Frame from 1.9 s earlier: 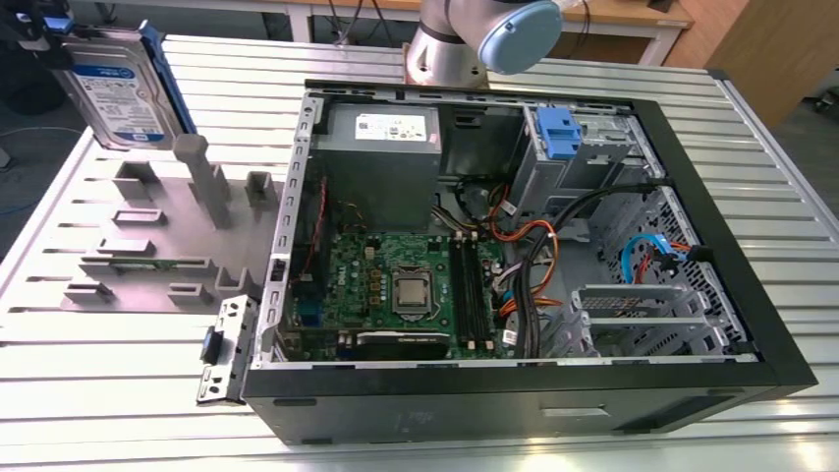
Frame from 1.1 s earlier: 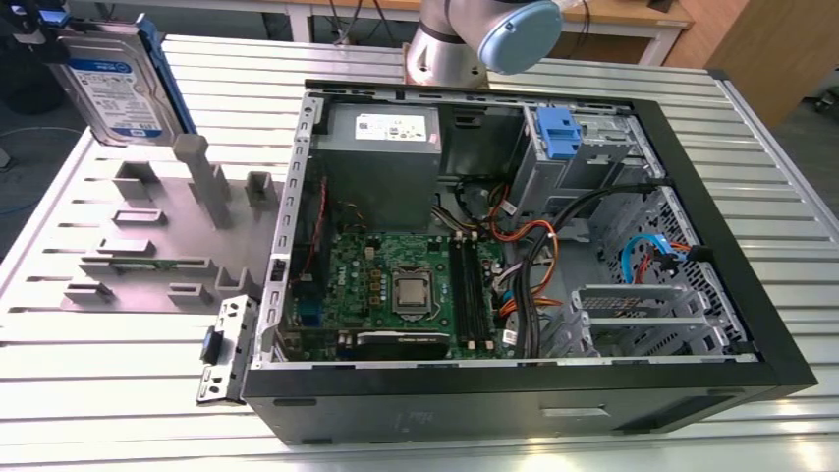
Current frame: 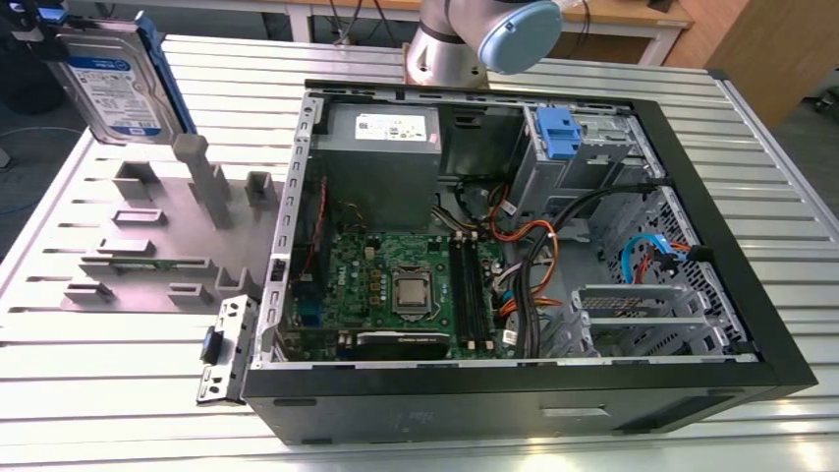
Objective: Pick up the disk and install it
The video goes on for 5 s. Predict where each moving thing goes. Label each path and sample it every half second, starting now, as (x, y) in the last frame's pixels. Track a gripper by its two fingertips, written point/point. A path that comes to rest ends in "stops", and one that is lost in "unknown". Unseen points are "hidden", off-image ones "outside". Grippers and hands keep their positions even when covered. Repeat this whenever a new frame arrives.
hard disk in blue caddy: (119, 81) (118, 80) (118, 80) (116, 76) (114, 72) (111, 68) (109, 63) (108, 61) stops
robot gripper: (58, 52)/(66, 39) (56, 51)/(64, 38) (56, 51)/(64, 38) (54, 47)/(62, 34) (51, 43)/(59, 30) (48, 39)/(56, 25) (45, 33)/(52, 20) (43, 30)/(51, 17) stops

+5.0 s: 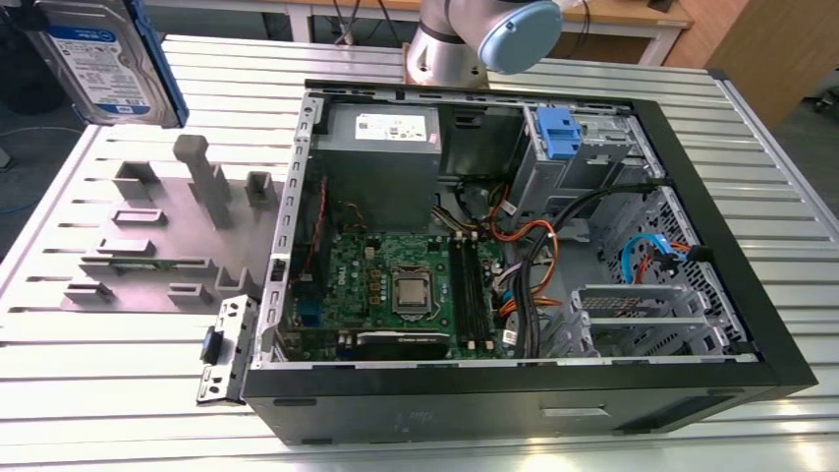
hard disk in blue caddy: (105, 55) (103, 52) (102, 51) (101, 50) (99, 46) (98, 43) (97, 41) (96, 40) (95, 38) stops
robot gripper: (39, 25)/(47, 12) (37, 21)/(44, 8) (35, 19)/(43, 6) (34, 18)/(42, 5) (32, 14)/(40, 3) (31, 11)/(39, 1) (29, 9)/(37, 0) (28, 8)/(36, 0) (28, 7)/(35, 0) outside outside

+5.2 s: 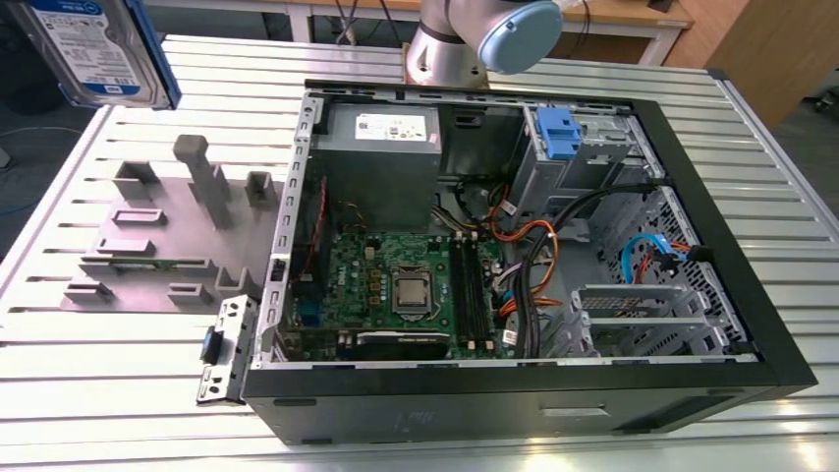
hard disk in blue caddy: (92, 31) (92, 30) (91, 28) (89, 26) (88, 24) (87, 22) (86, 19) (85, 17) (83, 13) (81, 10) (79, 5)

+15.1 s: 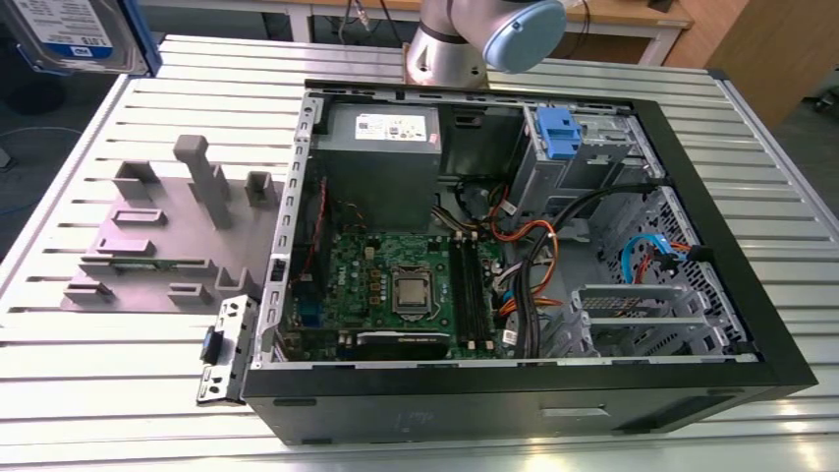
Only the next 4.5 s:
hard disk in blue caddy: (63, 0) (65, 0) (66, 0) (67, 0) (70, 0) (72, 0) (75, 0) (78, 0) stops

